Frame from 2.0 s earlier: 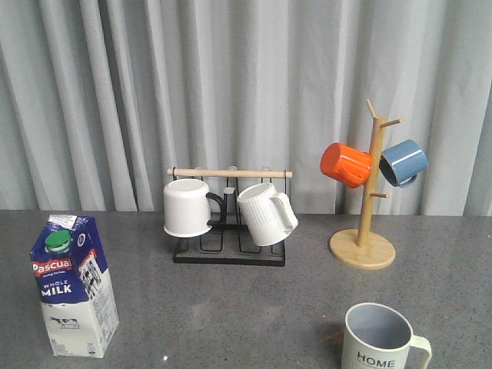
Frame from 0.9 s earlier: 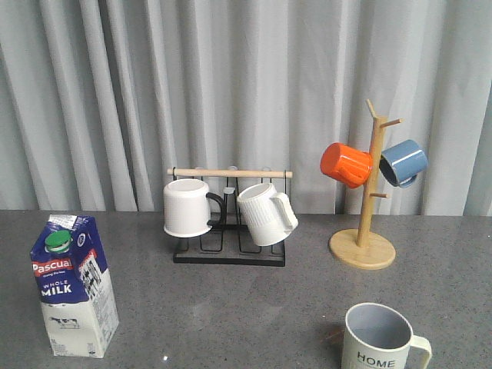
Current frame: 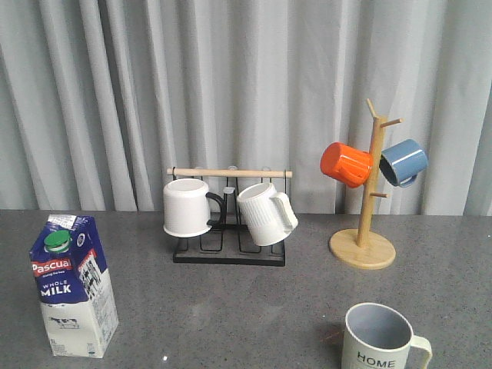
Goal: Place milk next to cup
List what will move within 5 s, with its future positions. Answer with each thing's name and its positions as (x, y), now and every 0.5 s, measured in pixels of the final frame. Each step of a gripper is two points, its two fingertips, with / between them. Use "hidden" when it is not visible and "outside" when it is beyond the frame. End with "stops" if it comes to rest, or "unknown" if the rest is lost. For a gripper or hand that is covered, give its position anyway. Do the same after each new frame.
white HOME mug: (381, 344) (381, 344) (381, 344) (381, 344) (381, 344) (381, 344) (347, 315) (278, 329) (271, 337) stops
robot's right gripper: outside outside outside outside outside (408, 362)/(425, 360) (374, 310)/(376, 310) (302, 327)/(304, 326) (297, 349)/(317, 342) (314, 362)/(338, 353) outside

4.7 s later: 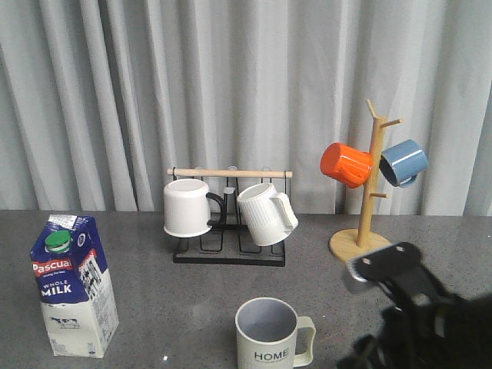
blue and white milk carton: (75, 287) (75, 287) (75, 287) (75, 287) (75, 287) (75, 287) (74, 287) (73, 288) (80, 276) (115, 260) (161, 275)
robot's left gripper: outside outside outside outside outside/(12, 187) (22, 212)/(63, 213) (35, 236)/(74, 237) (47, 265)/(83, 267) (52, 264)/(76, 265) (93, 230)/(115, 227) (144, 255)/(165, 255)
robot's right gripper: (339, 367)/(359, 356) outside outside outside outside outside stops

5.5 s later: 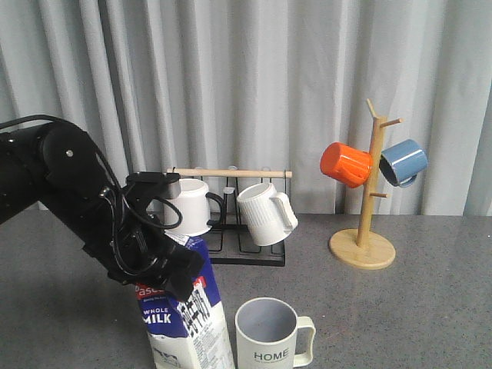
robot's left gripper: (167, 292)/(188, 297) (169, 293)/(192, 298) (159, 274)/(191, 281) (117, 203)/(141, 206) outside outside outside outside outside stops

